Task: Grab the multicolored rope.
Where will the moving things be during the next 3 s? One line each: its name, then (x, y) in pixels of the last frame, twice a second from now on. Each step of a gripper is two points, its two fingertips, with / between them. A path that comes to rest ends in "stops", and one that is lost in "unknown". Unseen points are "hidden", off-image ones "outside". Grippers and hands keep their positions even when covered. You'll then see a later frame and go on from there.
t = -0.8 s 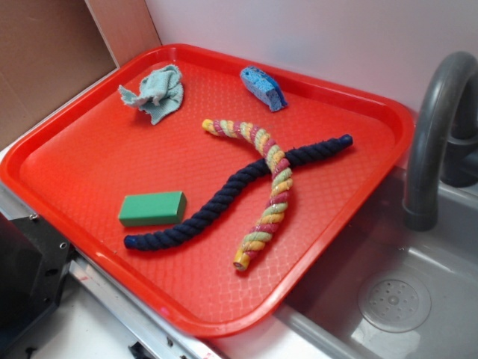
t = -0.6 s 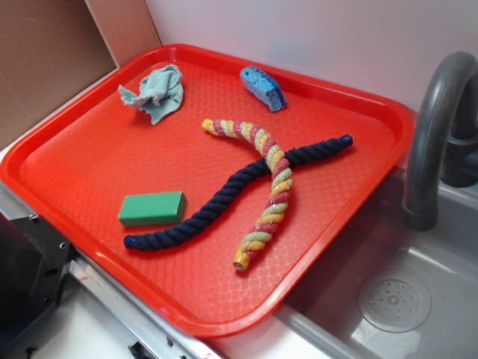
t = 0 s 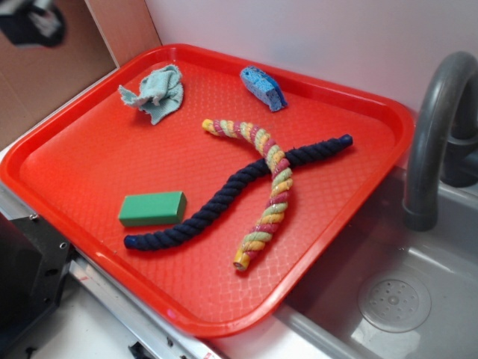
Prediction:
multicolored rope: (279, 174) (279, 174) (279, 174) (279, 174) (280, 173) (278, 173) (237, 143)
robot's right gripper: outside/(35, 35) (94, 85)/(163, 80) (185, 125)/(255, 120) (249, 156)/(316, 154) (267, 172)/(331, 170) (279, 173)/(318, 172) (260, 152)/(289, 153)

